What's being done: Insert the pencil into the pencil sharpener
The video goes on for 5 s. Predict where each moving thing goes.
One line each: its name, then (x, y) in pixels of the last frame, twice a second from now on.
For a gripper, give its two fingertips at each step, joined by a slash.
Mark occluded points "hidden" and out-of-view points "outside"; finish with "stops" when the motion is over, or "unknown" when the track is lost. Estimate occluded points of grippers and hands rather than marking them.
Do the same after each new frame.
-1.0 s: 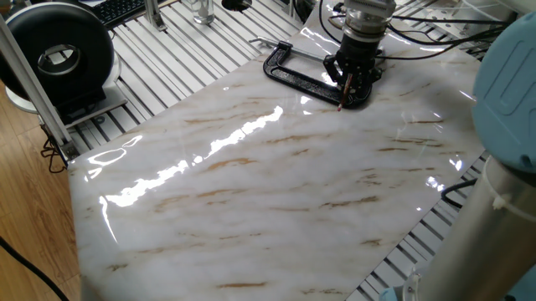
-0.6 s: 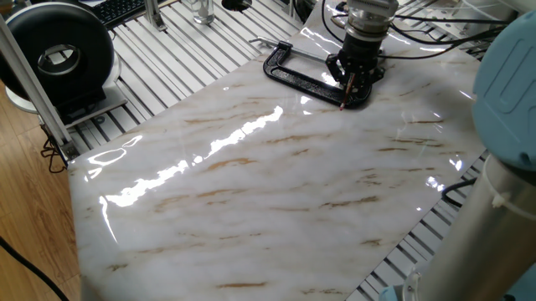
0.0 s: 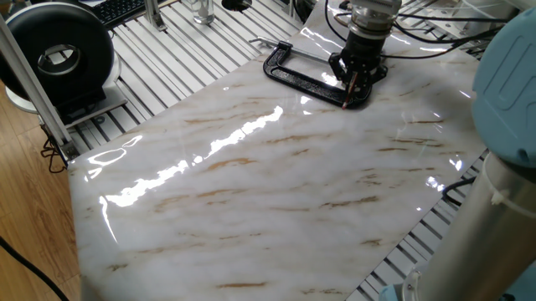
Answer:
gripper: (348, 96)/(347, 96) (344, 96)/(344, 96) (342, 96)/(341, 96) (341, 94)/(340, 94) (340, 93)/(339, 92) (340, 92)/(339, 92) (340, 91)/(340, 91) (343, 90)/(342, 90) (346, 89)/(345, 88) (346, 86)/(345, 86) (346, 84)/(344, 84)

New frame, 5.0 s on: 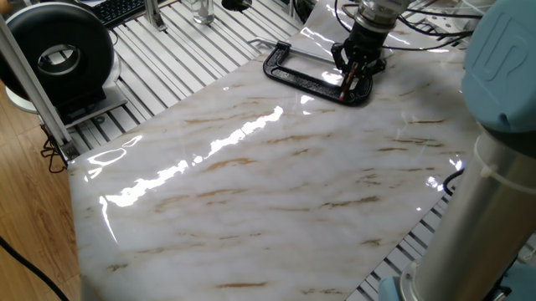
gripper: (346, 84)/(343, 82) (354, 79)/(337, 72) (364, 75)/(342, 67) (373, 70)/(355, 62) (376, 73)/(363, 61) (370, 74)/(363, 62) (351, 73)/(351, 70) (320, 83)/(321, 83) (308, 79)/(309, 78) (323, 85)/(328, 79) (312, 95)/(317, 92)

